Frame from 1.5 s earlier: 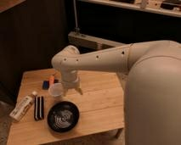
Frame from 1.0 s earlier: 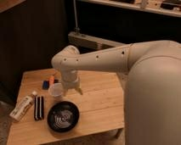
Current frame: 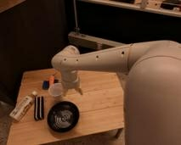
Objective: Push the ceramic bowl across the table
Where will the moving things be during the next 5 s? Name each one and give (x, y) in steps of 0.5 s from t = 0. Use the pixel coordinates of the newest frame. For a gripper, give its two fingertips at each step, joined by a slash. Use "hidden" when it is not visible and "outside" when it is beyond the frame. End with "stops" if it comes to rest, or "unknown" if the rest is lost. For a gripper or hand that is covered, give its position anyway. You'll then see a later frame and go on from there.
robot's right gripper: (64, 95)/(82, 93) (64, 95)/(82, 93) (57, 98)/(75, 95) (51, 103)/(61, 100) (33, 116)/(35, 115) (18, 125)/(20, 124) (27, 127)/(28, 126) (29, 128)/(30, 127) (31, 127)/(32, 126) (33, 126)/(34, 125) (33, 126)/(34, 125)

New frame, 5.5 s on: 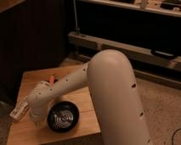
black ceramic bowl: (63, 117) (63, 117) (64, 117) (66, 116) (70, 115) (73, 115) (77, 115) (82, 114) (86, 114) (89, 114) (91, 114)
robot's right gripper: (35, 126)/(37, 125) (37, 125)/(39, 125) (38, 125)/(39, 124) (42, 122)/(43, 121) (46, 119)/(47, 119) (49, 118)/(50, 118) (53, 117)/(54, 116) (59, 116)/(60, 116) (63, 117)/(64, 117) (65, 117)/(66, 117) (68, 114)/(69, 114)

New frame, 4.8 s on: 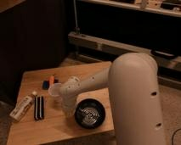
black ceramic bowl: (90, 114) (92, 113) (97, 113) (101, 113) (105, 113) (107, 113) stops
robot's right gripper: (66, 116)/(68, 116) (69, 114)/(71, 113) (74, 114)/(75, 113) (78, 114)/(79, 114) (82, 114)/(83, 114) (84, 113)/(86, 113) stops

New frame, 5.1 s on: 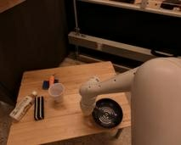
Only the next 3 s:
black ceramic bowl: (107, 113) (107, 113) (107, 113) (111, 113) (113, 113) stops
robot's right gripper: (84, 113)/(86, 113) (79, 114)/(91, 112) (76, 114)/(94, 111) stops

